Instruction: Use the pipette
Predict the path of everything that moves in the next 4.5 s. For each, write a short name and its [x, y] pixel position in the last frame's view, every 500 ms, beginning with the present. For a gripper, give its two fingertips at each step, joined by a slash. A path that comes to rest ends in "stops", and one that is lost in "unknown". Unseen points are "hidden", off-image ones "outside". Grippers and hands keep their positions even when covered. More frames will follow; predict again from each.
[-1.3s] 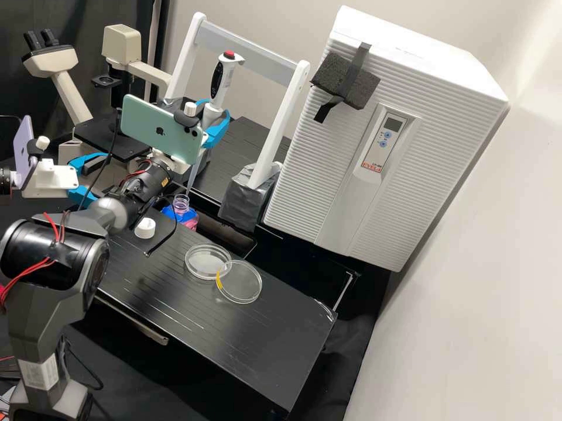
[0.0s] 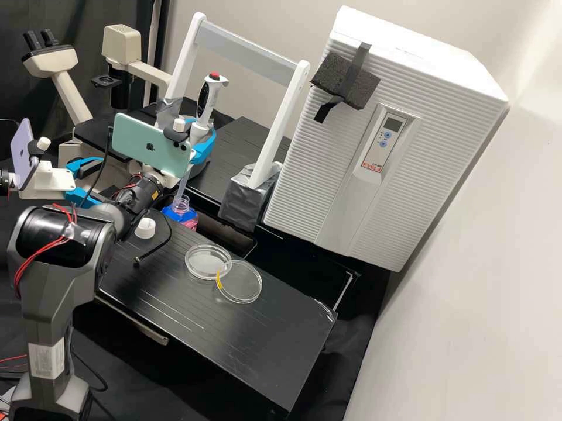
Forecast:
white pipette with red button: [198, 133] [200, 141] [200, 149] [202, 143] [210, 117] [218, 130] [226, 152] [234, 173] [238, 178] [241, 180]
robot's left gripper: [110, 208]/[96, 162] [110, 208]/[96, 162] [111, 207]/[97, 162] [111, 207]/[97, 163] [109, 210]/[95, 167] [107, 215]/[97, 170] [106, 218]/[99, 172] [95, 228]/[100, 183] stops
robot's right gripper: [212, 132]/[196, 124] [214, 140]/[198, 132] [212, 147]/[197, 140] [215, 142]/[200, 134] [226, 111]/[209, 101] [248, 139]/[230, 127] [255, 162]/[237, 150] [252, 175]/[235, 164] [252, 177]/[235, 165] [259, 180]/[243, 168]

